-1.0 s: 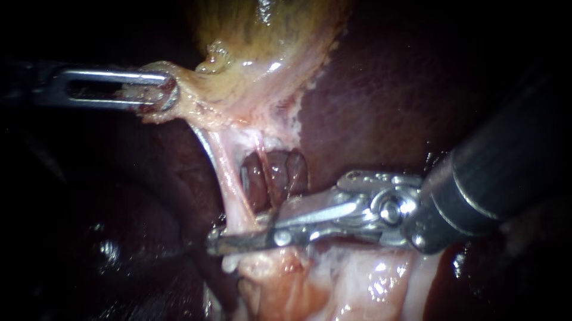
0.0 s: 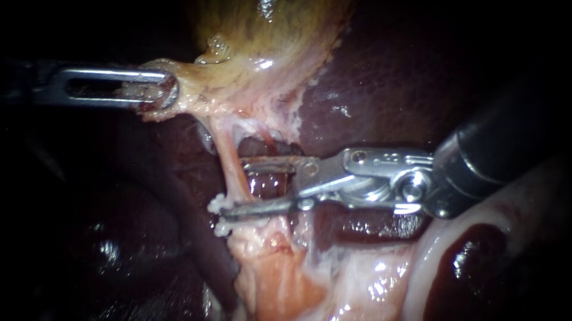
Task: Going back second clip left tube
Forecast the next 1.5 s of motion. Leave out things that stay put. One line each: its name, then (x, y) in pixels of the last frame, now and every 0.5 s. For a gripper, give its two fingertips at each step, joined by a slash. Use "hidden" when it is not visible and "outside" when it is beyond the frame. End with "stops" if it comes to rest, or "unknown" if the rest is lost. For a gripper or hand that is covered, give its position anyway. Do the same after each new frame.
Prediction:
yellow-green gallbladder: (259, 55) (259, 55) (268, 61) (273, 61)
thick pink duct: (233, 177) (233, 177) (250, 183) (257, 187)
white plastic clip: (234, 204) (234, 203) (244, 207) (251, 210)
white plastic clip: (240, 226) (240, 224) (247, 229) (251, 232)
left gripper: (175, 89)/(177, 95) (174, 89)/(176, 95) (201, 99)/(203, 105) (228, 103)/(230, 109)
right gripper: (243, 166)/(220, 214) (320, 166)/(319, 223) (346, 161)/(345, 216) (349, 160)/(349, 217)

